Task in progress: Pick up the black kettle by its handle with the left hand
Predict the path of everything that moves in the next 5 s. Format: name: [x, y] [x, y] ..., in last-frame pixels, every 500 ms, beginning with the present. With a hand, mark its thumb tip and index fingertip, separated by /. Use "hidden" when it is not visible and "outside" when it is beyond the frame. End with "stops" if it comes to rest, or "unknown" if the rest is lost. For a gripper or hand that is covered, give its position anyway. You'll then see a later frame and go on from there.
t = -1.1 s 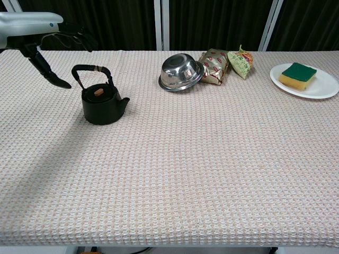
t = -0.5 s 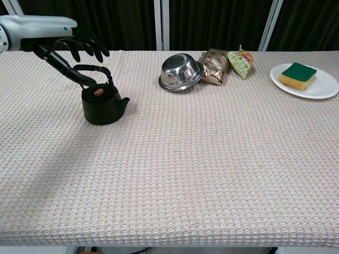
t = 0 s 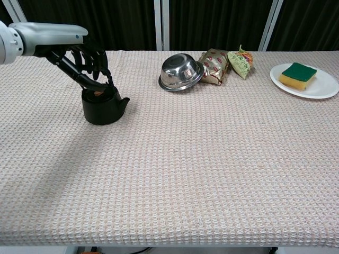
black kettle: [102, 99] [102, 99] [102, 99] [102, 99] [102, 99] [101, 104] [92, 106] [90, 88] [87, 83] [84, 81] [84, 81]
five-fingered robot hand: [109, 88]/[110, 76] [111, 94]/[106, 83] [109, 101]/[100, 89] [106, 108]/[97, 92] [105, 113]/[97, 93] [106, 109]/[96, 90] [110, 99]/[96, 79] [117, 53]/[93, 57] [110, 63]/[94, 54] [106, 68]/[95, 52] [108, 60]/[94, 52]

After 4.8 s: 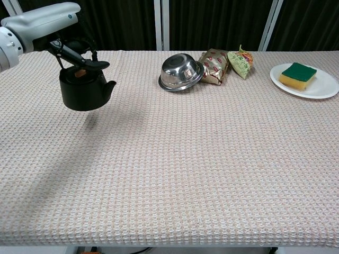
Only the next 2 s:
black kettle: [84, 81] [84, 80] [84, 79] [83, 73] [82, 70]
five-fingered robot hand: [109, 64]/[95, 52] [106, 55]/[94, 51] [105, 53]/[93, 52] [101, 56]/[90, 53] [101, 53]/[88, 50]

